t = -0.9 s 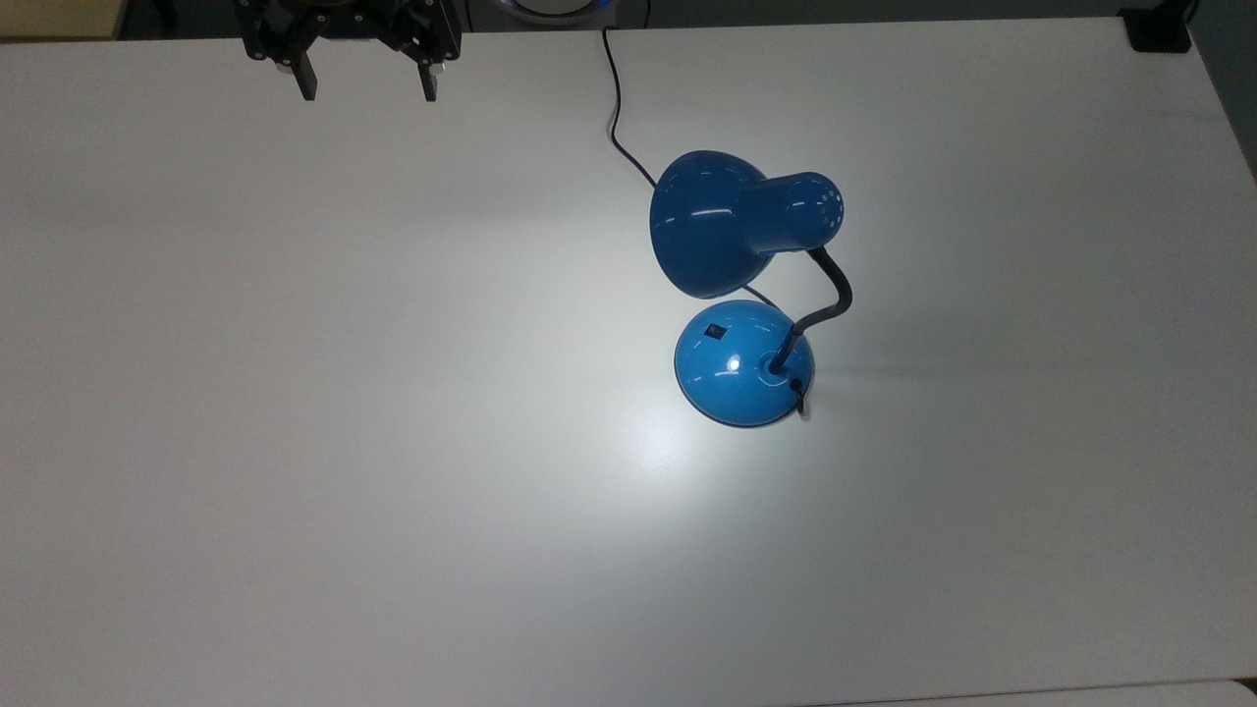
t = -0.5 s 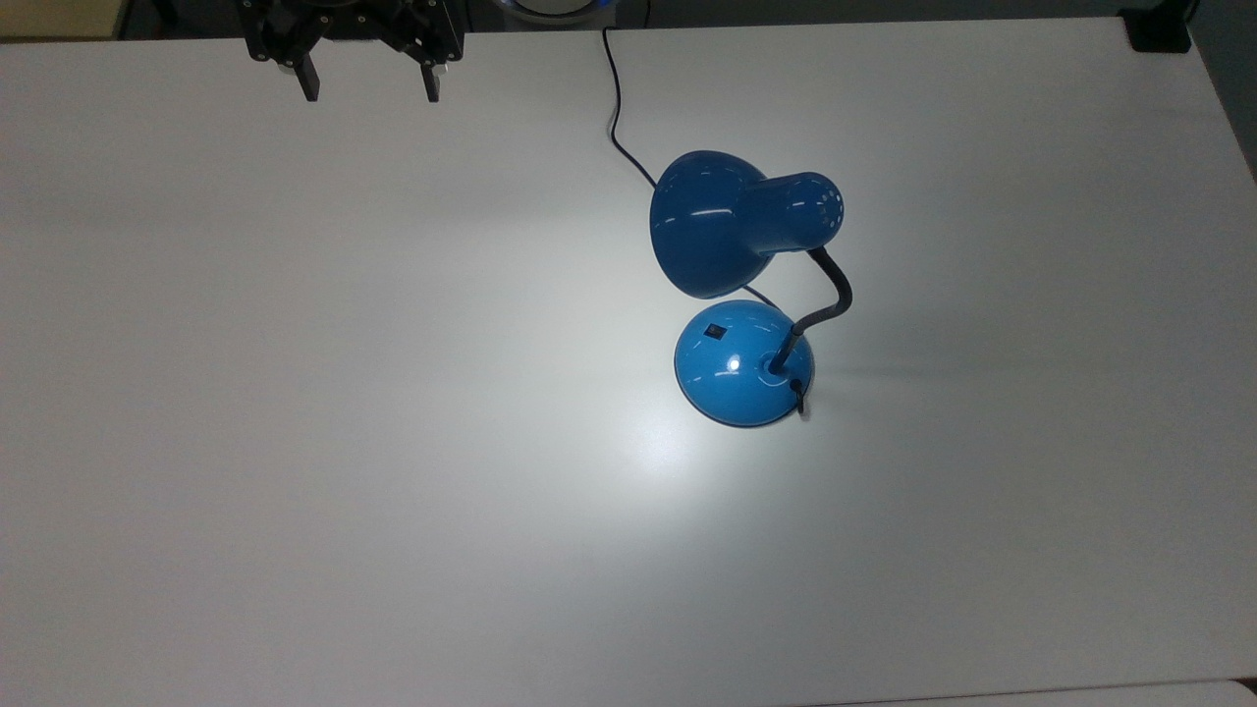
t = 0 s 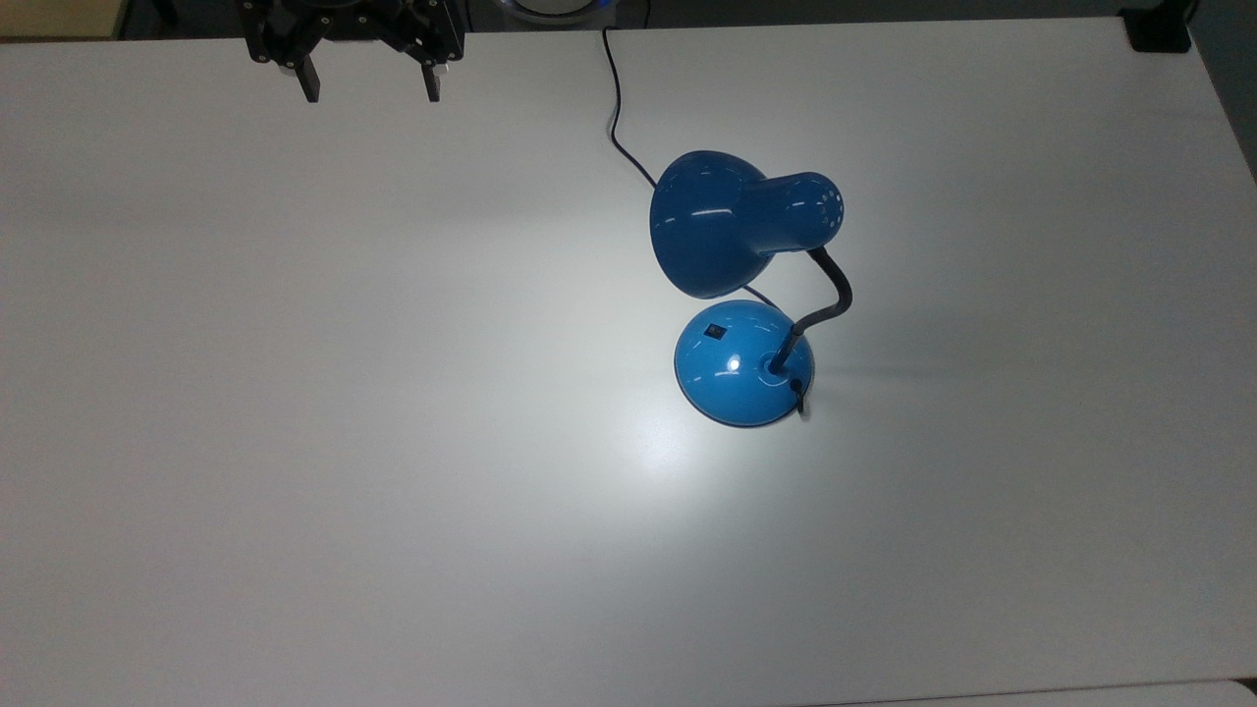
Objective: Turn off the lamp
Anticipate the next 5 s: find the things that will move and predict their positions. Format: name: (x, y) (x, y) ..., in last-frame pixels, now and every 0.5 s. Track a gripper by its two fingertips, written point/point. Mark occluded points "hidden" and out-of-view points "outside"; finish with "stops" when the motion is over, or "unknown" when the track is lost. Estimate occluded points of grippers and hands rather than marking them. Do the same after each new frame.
gripper: (322, 94)/(429, 95) (335, 99)/(436, 72) (415, 141)/(463, 128) (535, 217)/(536, 217) (621, 278)/(622, 277) (681, 314)/(682, 314) (708, 326)/(709, 326) (722, 328)/(723, 328) (722, 339)/(723, 339) stops

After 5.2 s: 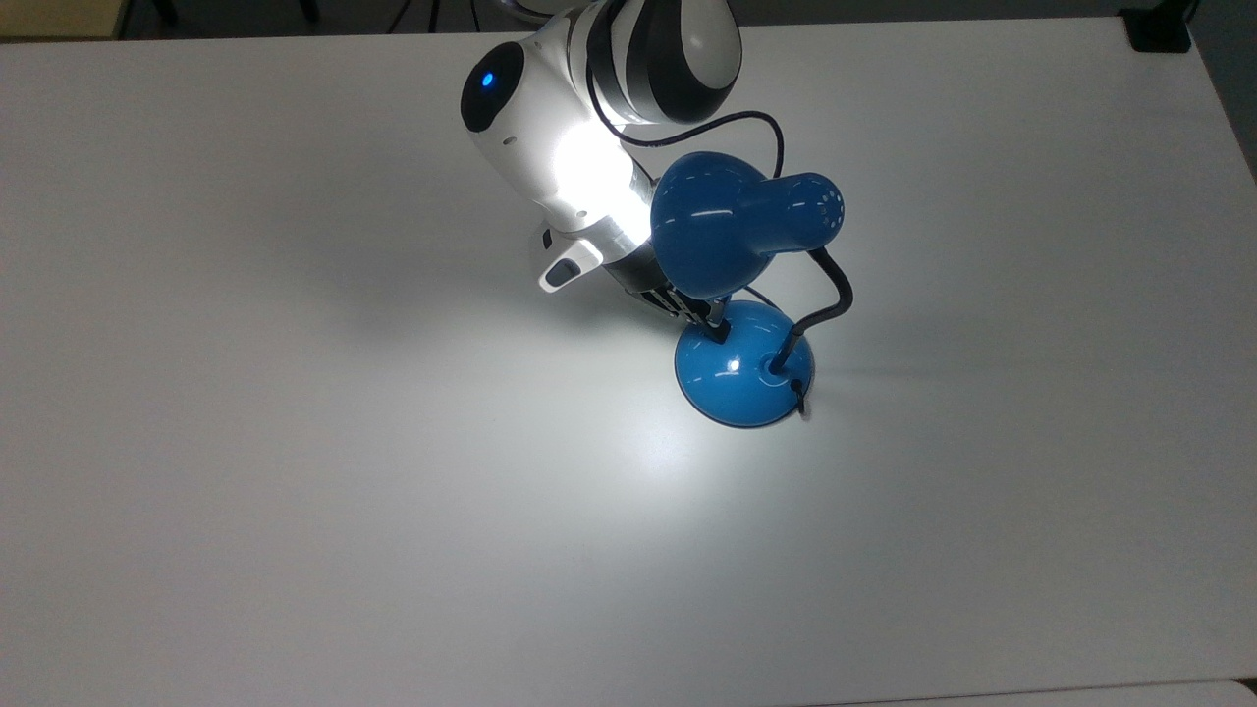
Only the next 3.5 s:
gripper: (731, 343)/(731, 343) (733, 346)/(733, 346) (732, 346)/(733, 346) (727, 347)/(728, 347) (706, 349)/(707, 349) (668, 312)/(673, 313) (532, 218)/(580, 221) (407, 121)/(500, 130)

